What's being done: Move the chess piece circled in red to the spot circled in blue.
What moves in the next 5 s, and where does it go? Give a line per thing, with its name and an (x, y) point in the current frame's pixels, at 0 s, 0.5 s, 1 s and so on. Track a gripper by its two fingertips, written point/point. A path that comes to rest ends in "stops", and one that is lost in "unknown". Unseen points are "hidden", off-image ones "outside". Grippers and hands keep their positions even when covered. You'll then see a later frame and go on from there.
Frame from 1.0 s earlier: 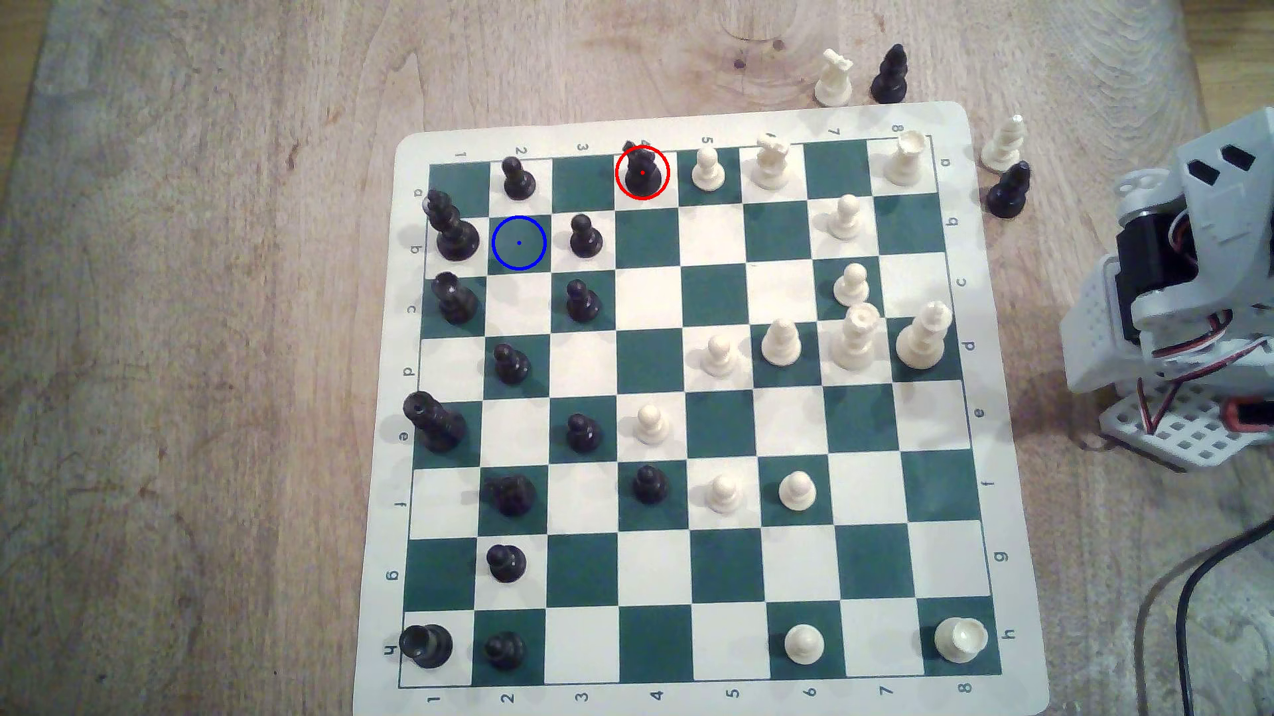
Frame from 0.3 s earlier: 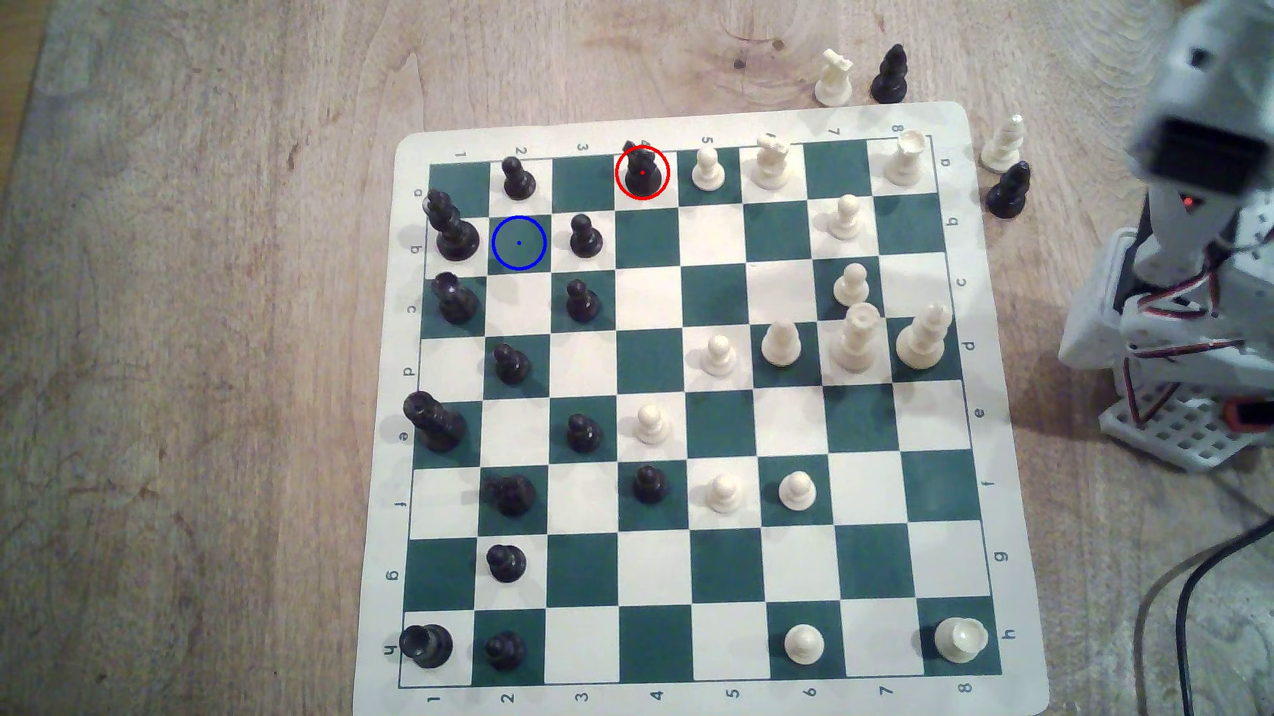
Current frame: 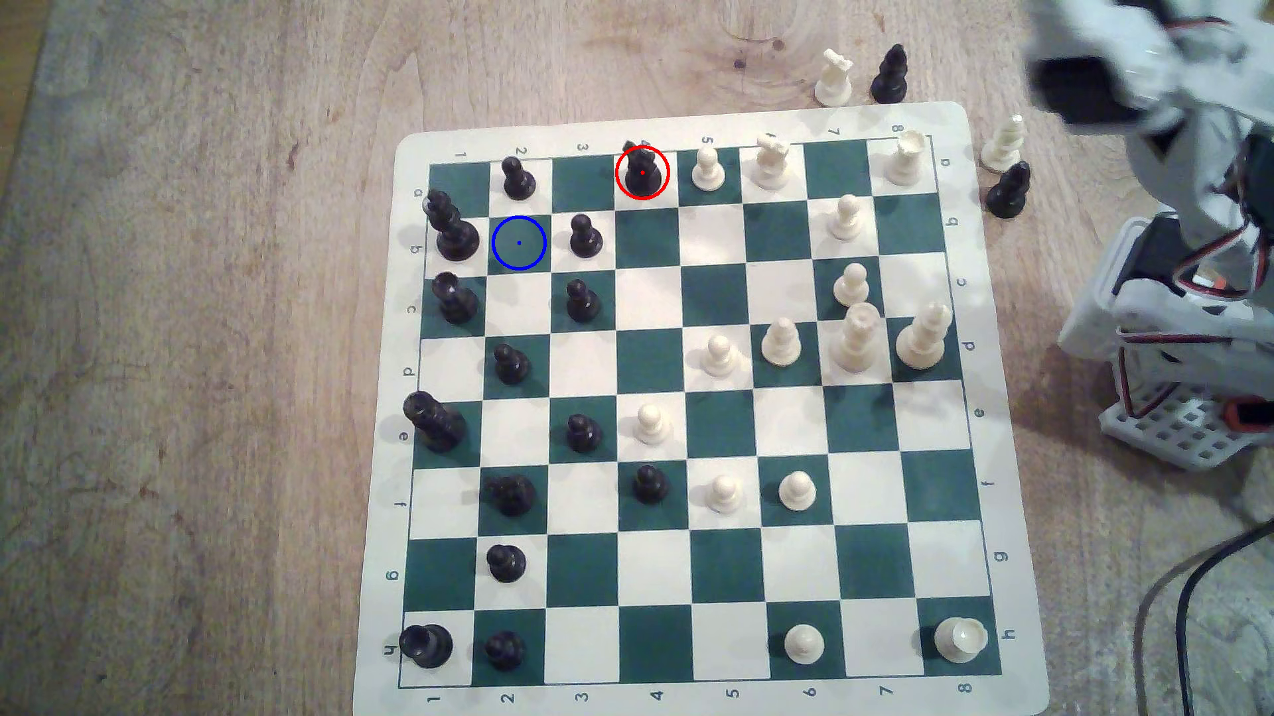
gripper: outside (810, 33)/(810, 33) (709, 105)/(718, 85) (672, 137)/(685, 108) (638, 157)/(651, 124) (626, 163)/(639, 131) (623, 172)/(634, 141) (607, 161)/(616, 137) (613, 168)/(621, 145) (614, 175)/(622, 155) (618, 178)/(620, 172)

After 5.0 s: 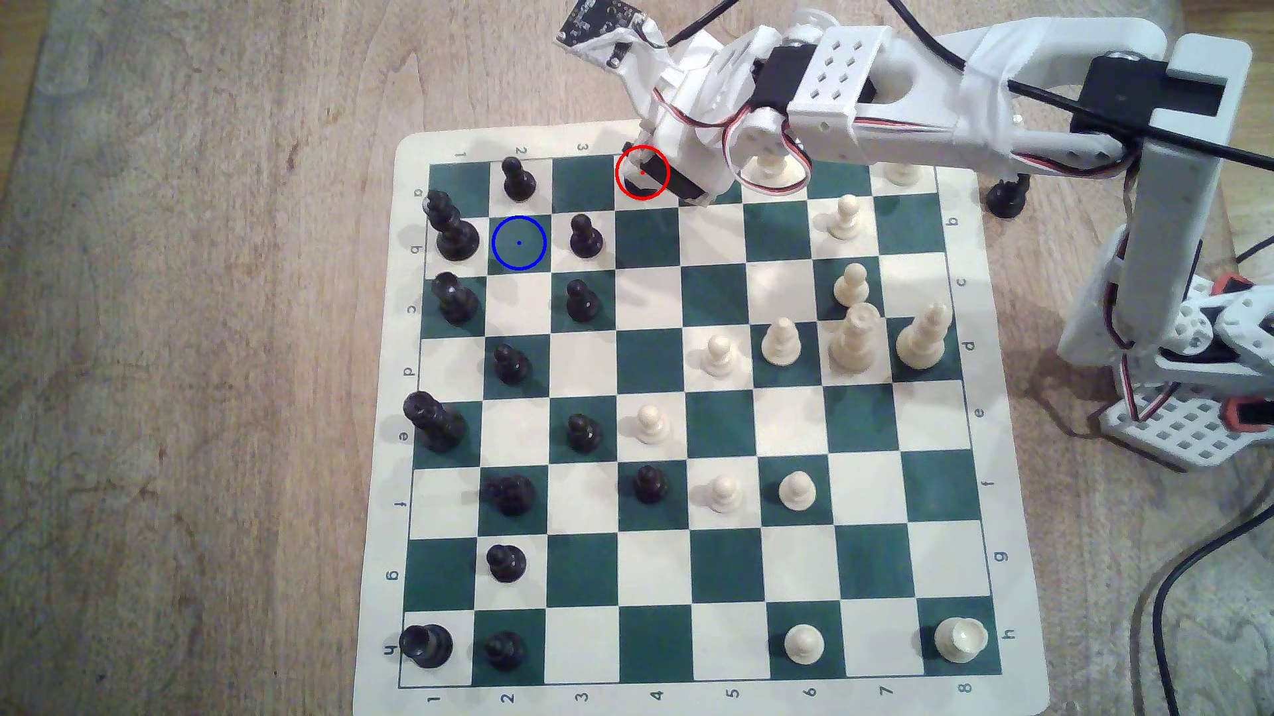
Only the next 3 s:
black chess knight: (641, 169) (645, 165) (580, 185) (535, 215) (524, 231) (520, 239) (520, 241)
gripper: (618, 178)/(620, 172) (625, 175)/(626, 170) (535, 192)/(536, 186) (503, 232)/(504, 226) (514, 240)/(515, 235) (508, 272)/(509, 267) (502, 266)/(503, 261)

